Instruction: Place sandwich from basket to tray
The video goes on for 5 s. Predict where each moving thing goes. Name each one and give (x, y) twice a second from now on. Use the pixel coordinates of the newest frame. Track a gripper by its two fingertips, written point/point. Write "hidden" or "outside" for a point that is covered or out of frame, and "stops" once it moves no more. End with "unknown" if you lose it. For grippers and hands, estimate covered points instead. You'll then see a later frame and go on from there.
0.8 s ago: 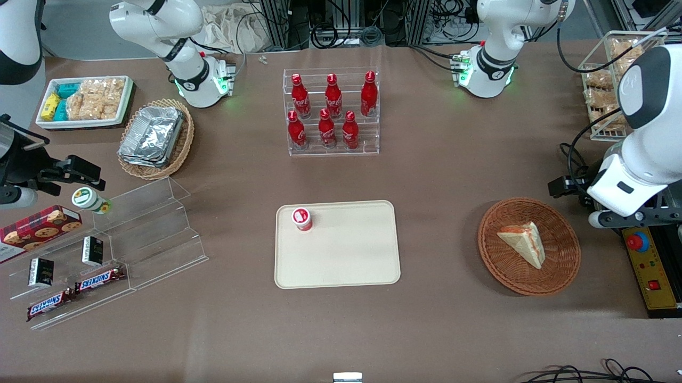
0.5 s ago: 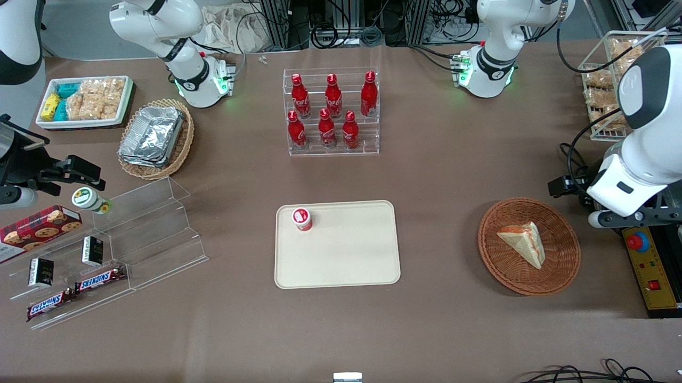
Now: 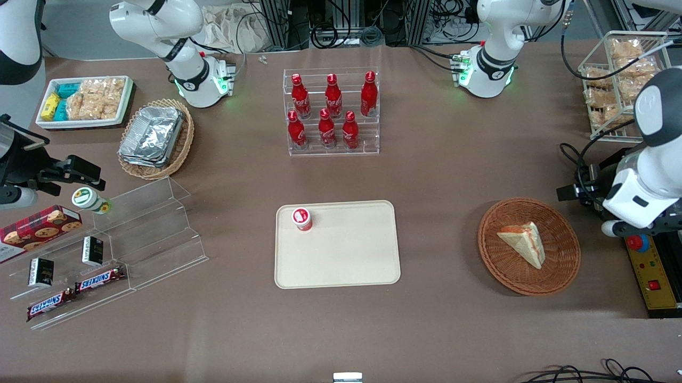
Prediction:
triangular sandwich: (523, 243) (523, 243) (523, 243) (523, 243) (523, 243) (523, 243) (523, 243) (536, 229) (530, 210) (484, 206) (439, 205)
gripper: (560, 199)/(600, 194) (552, 225)/(585, 213) (539, 233)/(565, 216) (530, 249)/(549, 227) (524, 248)/(542, 226) (521, 248)/(538, 227) (523, 244)/(531, 233) (535, 229)/(538, 224) (546, 205)/(550, 200) (484, 198)/(489, 195) (430, 201)/(436, 200)

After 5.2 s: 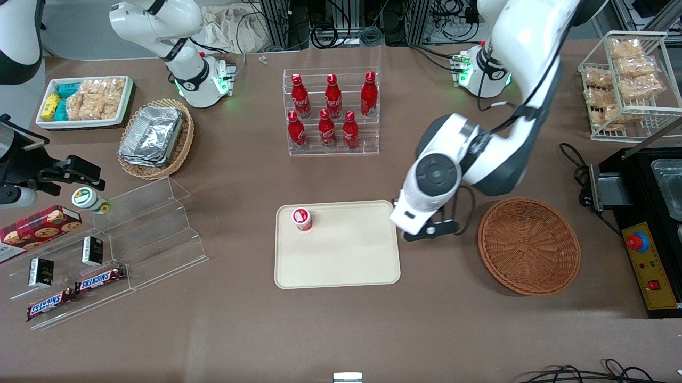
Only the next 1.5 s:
gripper: (413, 207)/(418, 206) (385, 228)/(389, 227) (382, 231)/(389, 230) (380, 230)/(407, 224)

